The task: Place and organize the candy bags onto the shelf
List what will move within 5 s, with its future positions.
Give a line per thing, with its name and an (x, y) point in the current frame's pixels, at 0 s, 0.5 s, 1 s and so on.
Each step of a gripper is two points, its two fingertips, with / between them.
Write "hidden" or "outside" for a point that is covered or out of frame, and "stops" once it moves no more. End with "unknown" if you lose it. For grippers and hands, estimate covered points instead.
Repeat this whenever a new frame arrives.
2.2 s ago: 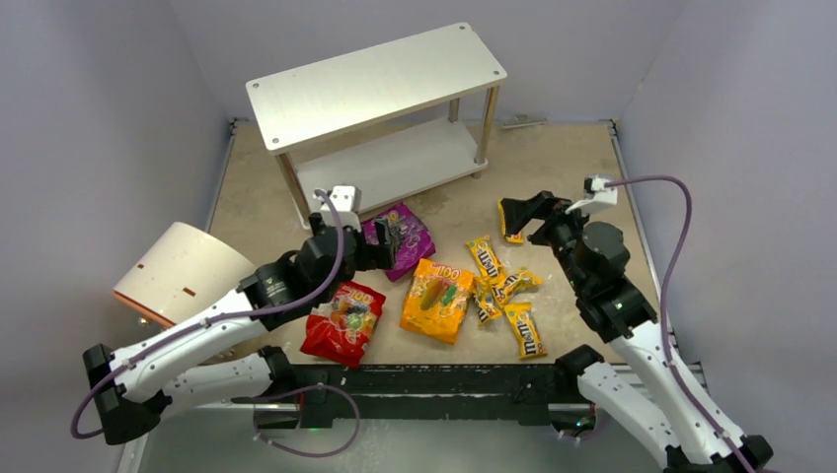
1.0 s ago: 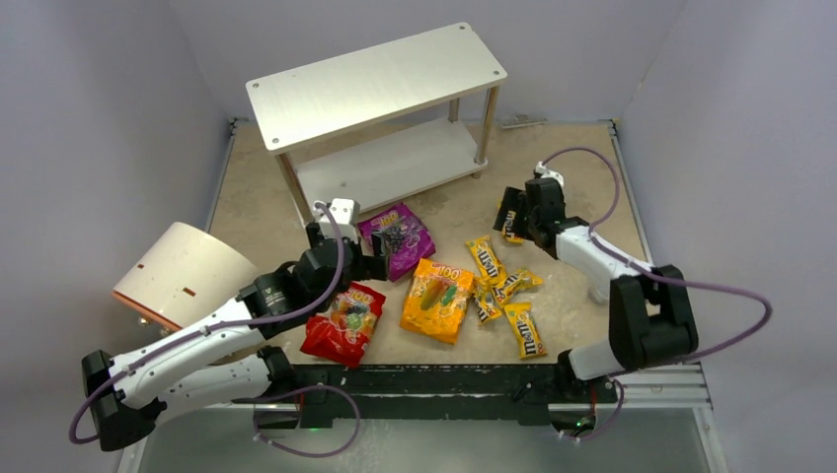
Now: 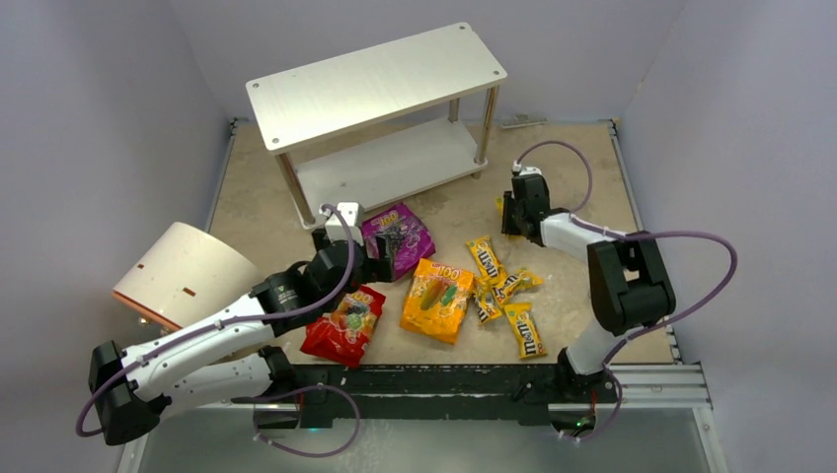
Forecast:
yellow M&M's bag: (510, 218) (437, 223) (422, 232) (419, 231) (419, 238) (423, 250) (430, 233) (443, 187) (443, 161) (445, 149) (451, 148)
robot's left gripper: (353, 249)/(393, 252) (391, 231)/(424, 229) (412, 233)/(431, 230) (421, 231)/(427, 230) (421, 231)/(425, 234) (426, 250)/(428, 256) (391, 225)/(414, 247) (357, 244)/(388, 255) (355, 258)/(386, 266) stops
robot's right gripper: (505, 224)/(515, 225) (442, 238)/(451, 234) (424, 246)/(431, 240) (419, 247)/(434, 236) (430, 259)/(450, 243) (425, 281)/(430, 271) (435, 267)/(438, 263) (449, 198)/(453, 196) (454, 172)/(458, 169) (458, 166)/(462, 163) (457, 163)/(475, 153)

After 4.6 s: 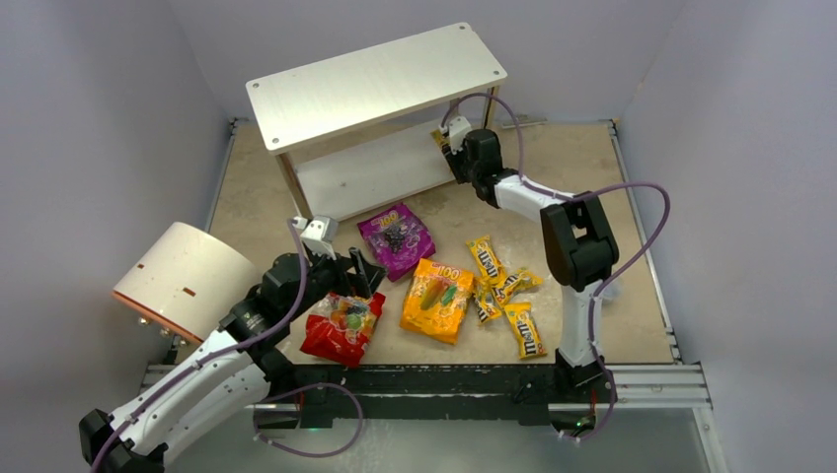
robot's left gripper: (355, 259)/(387, 268) (357, 261)/(388, 269) (358, 260)/(389, 269) (358, 260)/(389, 269) (359, 262)/(389, 270) (358, 261)/(389, 270) (358, 261)/(389, 270) (363, 260)/(392, 269) (372, 258)/(401, 269) stops
robot's right gripper: (457, 166)/(467, 159) (457, 165)/(477, 154) (471, 160)/(493, 152) (472, 169)/(493, 161) (468, 163)/(490, 156) (462, 161)/(484, 154) (464, 159)/(486, 153) (493, 207)/(530, 209) (488, 262)/(511, 262) (486, 268)/(501, 269) (493, 255)/(493, 255)

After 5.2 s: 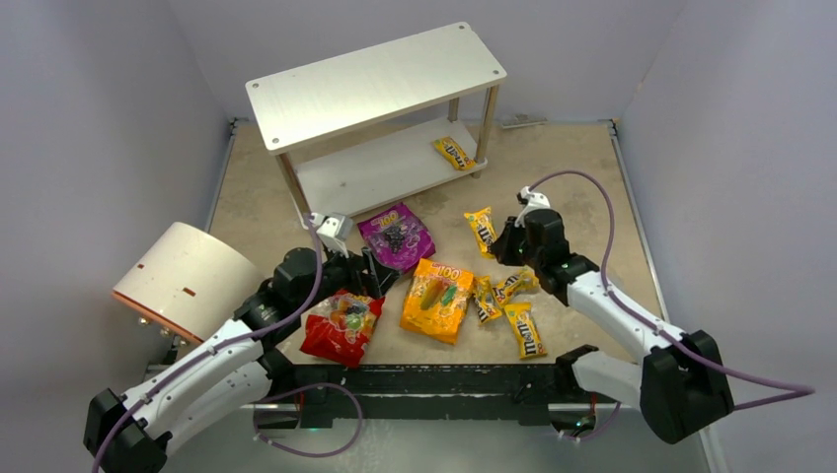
yellow M&M's bag: (483, 231) (449, 173) (434, 159) stops
robot's right gripper: (492, 246)/(493, 246) (459, 186)/(460, 186) (439, 169)/(441, 169) (433, 168)/(449, 168) (433, 152)/(441, 152) (428, 150)/(433, 149) (429, 155)/(433, 154) (428, 153)/(435, 152) (446, 190)/(480, 184) (494, 253)/(528, 264) (504, 282)/(528, 295)

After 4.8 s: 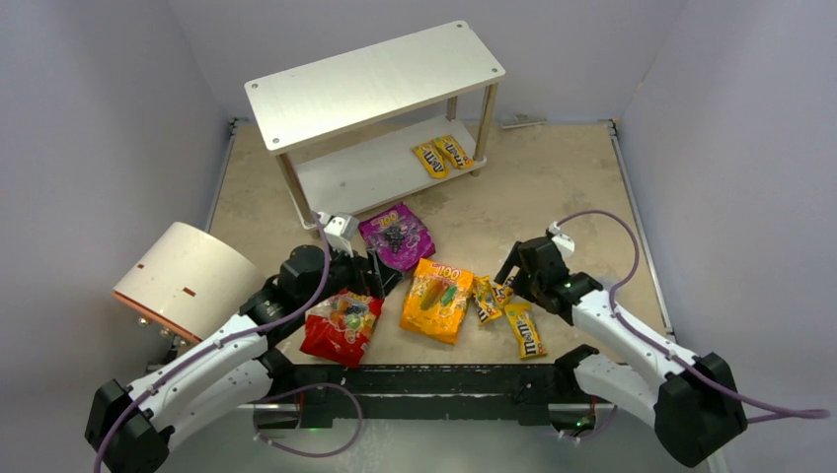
yellow M&M's bag: (517, 285) (514, 284) (500, 248) (464, 248) (427, 248) (426, 249) (424, 251) (416, 241) (413, 230) stops
robot's left gripper: (376, 262)/(404, 273) (377, 262)/(405, 272) (389, 254)/(416, 263) (418, 243)/(439, 250) (426, 246)/(435, 250) (425, 248)/(434, 252) (427, 250)/(430, 251) (411, 231)/(416, 230) (408, 226)/(412, 223) (413, 230)/(417, 226) (410, 233)/(414, 229)
robot's right gripper: (499, 275)/(529, 291) (513, 277)/(519, 280) (487, 241)/(491, 240) (434, 261)/(436, 258) (427, 254)/(428, 251) (427, 258)/(428, 254) (426, 271)/(430, 251) (445, 271)/(465, 231) (424, 266)/(441, 229) (418, 261)/(430, 234) (425, 248)/(428, 242)

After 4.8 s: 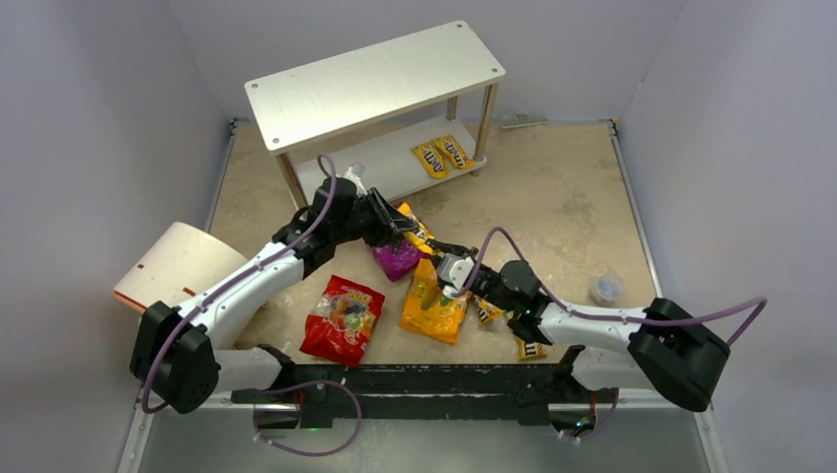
yellow M&M's bag: (416, 230) (414, 234) (407, 217) (405, 180) (408, 166) stops
robot's left gripper: (412, 228)/(415, 225) (395, 233)/(409, 217) (343, 227)/(369, 213) (302, 248)/(333, 234) (299, 249)/(331, 234) (298, 249)/(330, 234) (298, 249)/(331, 235) (299, 249)/(331, 235) (301, 249)/(334, 236) (312, 249)/(345, 238) (327, 249)/(359, 239)
robot's right gripper: (423, 246)/(426, 240) (427, 251)/(430, 246) (414, 232)/(417, 227) (407, 187)/(409, 182) (409, 174)/(411, 170) (412, 174)/(414, 170) (410, 180)/(413, 172) (398, 193)/(412, 161) (416, 190)/(447, 163) (467, 211)/(504, 212) (478, 271)/(513, 274)

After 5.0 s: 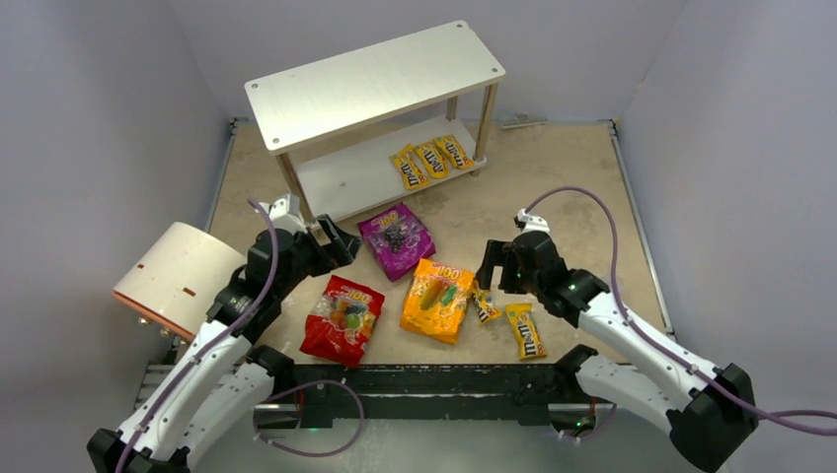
yellow M&M's bag: (485, 299) (486, 297) (486, 289) (471, 272) (449, 282) (445, 287) (443, 287) (441, 285) (429, 272) (413, 255) (399, 249)
robot's left gripper: (329, 248)/(360, 239) (337, 246)/(368, 237) (340, 247)/(371, 238) (382, 244)/(403, 248) (426, 259)/(441, 272) (433, 260)/(444, 271) (439, 263)/(442, 266) (434, 262)/(434, 262) (422, 252)/(423, 252) (406, 228)/(407, 228) (388, 205)/(389, 205)
robot's right gripper: (478, 274)/(512, 276) (478, 302)/(504, 303) (484, 299)/(494, 300) (473, 276)/(478, 274) (448, 292)/(450, 289) (444, 291)/(445, 288) (443, 290)/(445, 288) (443, 290)/(444, 288) (440, 287)/(442, 283) (433, 288)/(451, 248) (404, 280)/(421, 247)

